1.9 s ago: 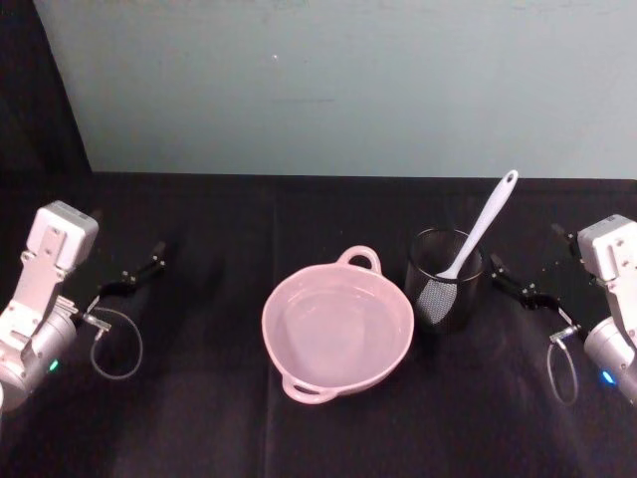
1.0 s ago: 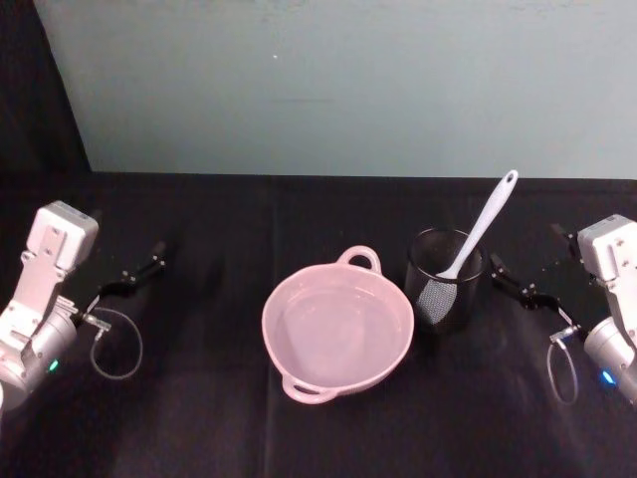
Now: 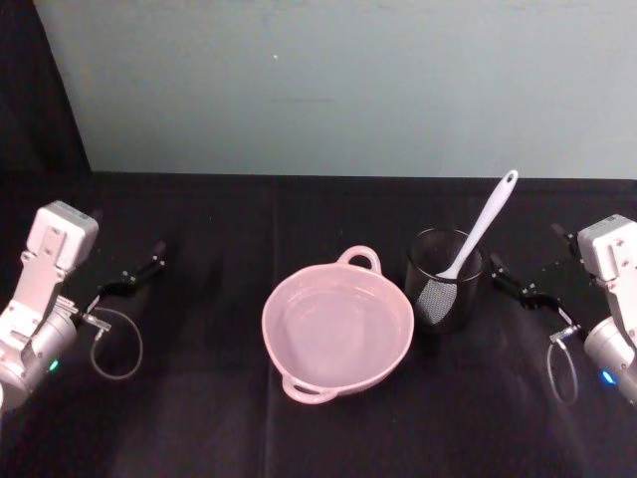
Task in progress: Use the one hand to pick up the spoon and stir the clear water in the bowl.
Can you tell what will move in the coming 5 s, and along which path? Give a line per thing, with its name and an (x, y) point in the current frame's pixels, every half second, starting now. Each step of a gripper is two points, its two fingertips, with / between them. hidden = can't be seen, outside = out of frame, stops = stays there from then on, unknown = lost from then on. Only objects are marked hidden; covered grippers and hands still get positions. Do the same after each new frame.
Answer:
white silicone spoon: (466, 251) (466, 251) (466, 251) (466, 251) (466, 251) (466, 249) (466, 242) (468, 213) (471, 171) (471, 164) (462, 168)
robot's right gripper: (497, 263)/(554, 234) (498, 270)/(555, 239) (518, 257)/(579, 234) (495, 213)/(533, 218) (476, 197)/(502, 210) (475, 194)/(492, 202) (486, 197)/(492, 198) (484, 164)/(490, 162) (478, 110)/(485, 105) stops

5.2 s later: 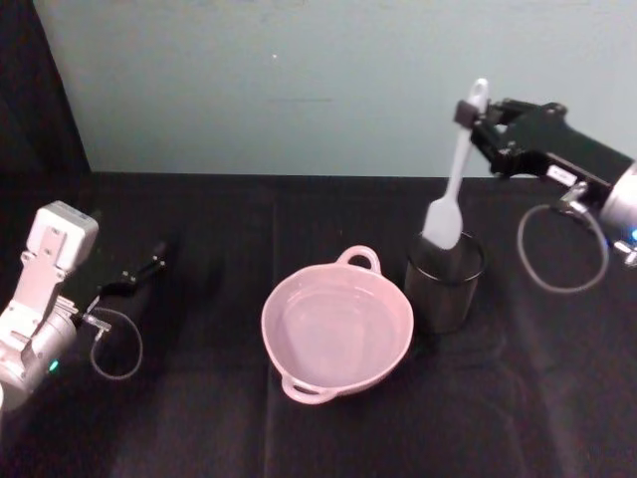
white silicone spoon: (457, 170) (412, 205) (367, 239) (321, 274) (326, 268) (331, 262) (333, 258) (325, 265) (316, 272) (329, 266) (369, 256)
robot's right gripper: (464, 115)/(471, 110) (350, 165)/(356, 158) (313, 211)/(319, 203) (313, 233)/(318, 225) (309, 238)/(315, 231) (289, 242)/(295, 235) (332, 216)/(338, 210) (345, 238)/(351, 232) (298, 253)/(304, 245) (328, 222)/(334, 216) (367, 214)/(373, 209)

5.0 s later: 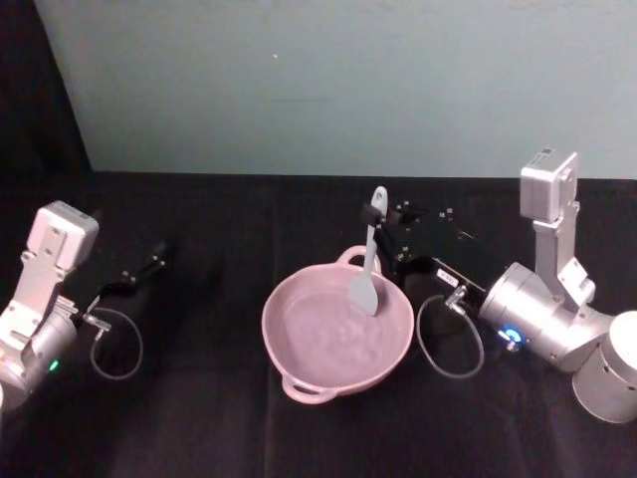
white silicone spoon: (369, 256) (324, 293) (311, 280) (324, 269) (346, 270) (323, 283) (320, 280) (350, 261) (342, 270) (311, 283) (331, 266)
robot's right gripper: (367, 214)/(373, 209) (315, 257)/(321, 250) (294, 244)/(300, 237) (334, 208)/(341, 202) (362, 213)/(369, 207) (310, 256)/(316, 249) (294, 239)/(300, 233) (346, 209)/(353, 204) (347, 228)/(353, 222) (292, 252)/(298, 244) (316, 225)/(322, 219)

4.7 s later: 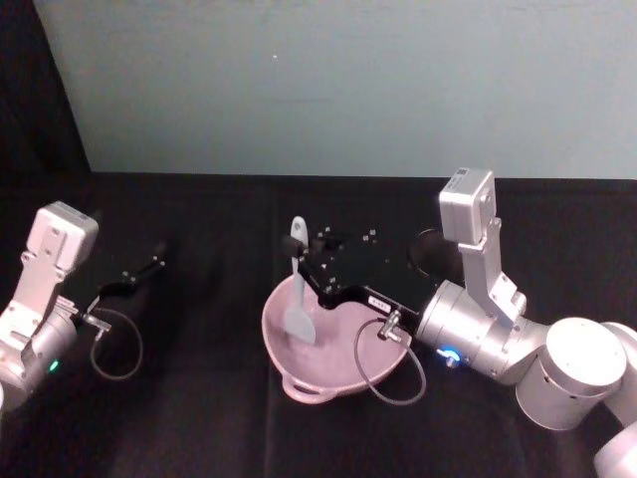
white silicone spoon: (299, 284) (352, 254) (347, 268) (330, 276) (317, 268) (349, 249) (360, 262) (320, 288) (304, 279) (343, 258) (363, 263)
robot's right gripper: (288, 245)/(294, 238) (343, 214)/(349, 208) (361, 221)/(367, 215) (317, 244)/(323, 237) (305, 226)/(311, 220) (350, 203)/(356, 198) (363, 216)/(370, 211) (312, 254)/(317, 246) (289, 239)/(295, 233) (343, 211)/(349, 206) (365, 216)/(372, 211)

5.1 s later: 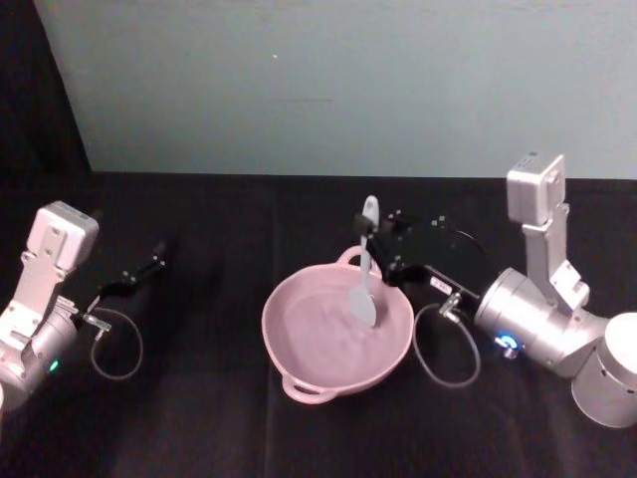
white silicone spoon: (365, 265) (308, 299) (301, 282) (350, 260) (348, 273) (315, 290) (337, 238) (414, 191) (445, 200) (450, 204) (457, 221)
robot's right gripper: (359, 225)/(365, 219) (296, 263)/(302, 255) (286, 242)/(293, 235) (354, 214)/(360, 209) (340, 239)/(346, 232) (301, 259)/(308, 252) (325, 201)/(332, 193) (407, 141)/(414, 133) (428, 162)/(434, 154) (449, 157)/(455, 152) (469, 168)/(475, 165)

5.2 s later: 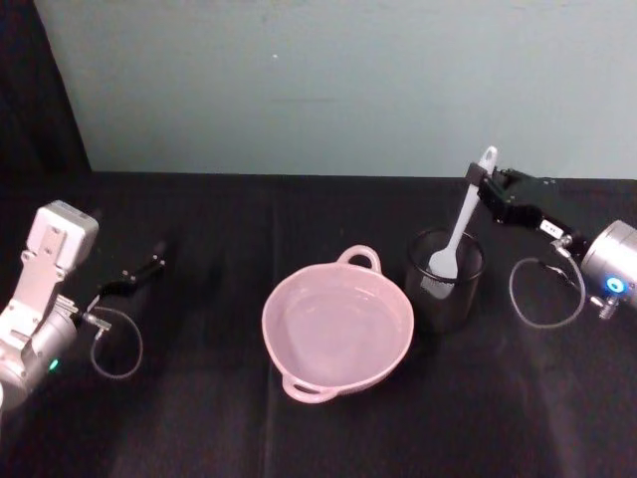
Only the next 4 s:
white silicone spoon: (460, 227) (453, 243) (460, 247) (466, 250) stops
robot's right gripper: (472, 175)/(478, 173) (469, 190)/(475, 189) (472, 196)/(482, 195) (475, 214)/(503, 212) (498, 229)/(542, 220) (544, 245)/(605, 225) (514, 267)/(570, 246) (507, 270)/(562, 248) (508, 269)/(563, 248)

